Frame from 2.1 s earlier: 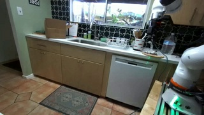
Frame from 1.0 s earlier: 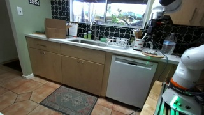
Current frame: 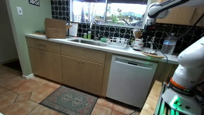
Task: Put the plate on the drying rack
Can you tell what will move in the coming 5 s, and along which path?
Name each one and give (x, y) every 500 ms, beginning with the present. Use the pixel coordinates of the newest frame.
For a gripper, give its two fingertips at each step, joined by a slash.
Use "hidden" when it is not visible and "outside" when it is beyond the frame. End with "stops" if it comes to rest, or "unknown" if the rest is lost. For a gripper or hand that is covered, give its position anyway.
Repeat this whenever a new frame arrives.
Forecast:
gripper: (149, 42)/(144, 42) (149, 43)/(144, 44) (151, 45)/(146, 48) (153, 47)/(148, 51) (151, 49)/(145, 53) (151, 50)/(145, 54) (151, 50)/(146, 54) (150, 50)/(146, 55) (151, 51)/(146, 55) (150, 51)/(146, 55) (149, 54)/(148, 55)

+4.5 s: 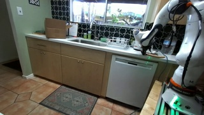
round patterned plate: (154, 55) (153, 54) (153, 54) (153, 54) (151, 53) (150, 53) (149, 52) (149, 51) (150, 50) (150, 49) (150, 46)
gripper: (150, 51)/(147, 55) (149, 54)/(148, 55) (149, 53)/(148, 54) (147, 51)/(147, 52) (145, 50)/(145, 51) (145, 49)/(145, 50) (145, 48)/(144, 48) (144, 48)/(144, 48) (145, 47)/(144, 47) (145, 46)/(144, 47) (144, 43)/(143, 44)

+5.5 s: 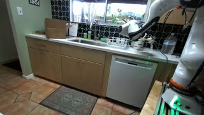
round patterned plate: (146, 40) (136, 35) (128, 34) (126, 34) (125, 34) (125, 35) (124, 37) (123, 39) (121, 41) (121, 42) (120, 42)
gripper: (140, 37)/(140, 38) (133, 33)/(133, 33) (127, 33)/(127, 34) (128, 33)/(127, 34) (127, 33)/(127, 34) (127, 34)/(127, 35) (126, 34)/(126, 34) (125, 36)/(125, 36) (124, 38)/(123, 38) (123, 39)/(123, 40) (122, 39)/(122, 40)

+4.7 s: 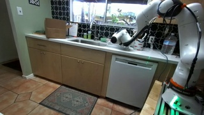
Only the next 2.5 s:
gripper: (123, 39)/(122, 40) (122, 39)/(122, 40) (122, 38)/(122, 40) (123, 36)/(122, 41) (123, 36)/(122, 41) (122, 31)/(121, 38)

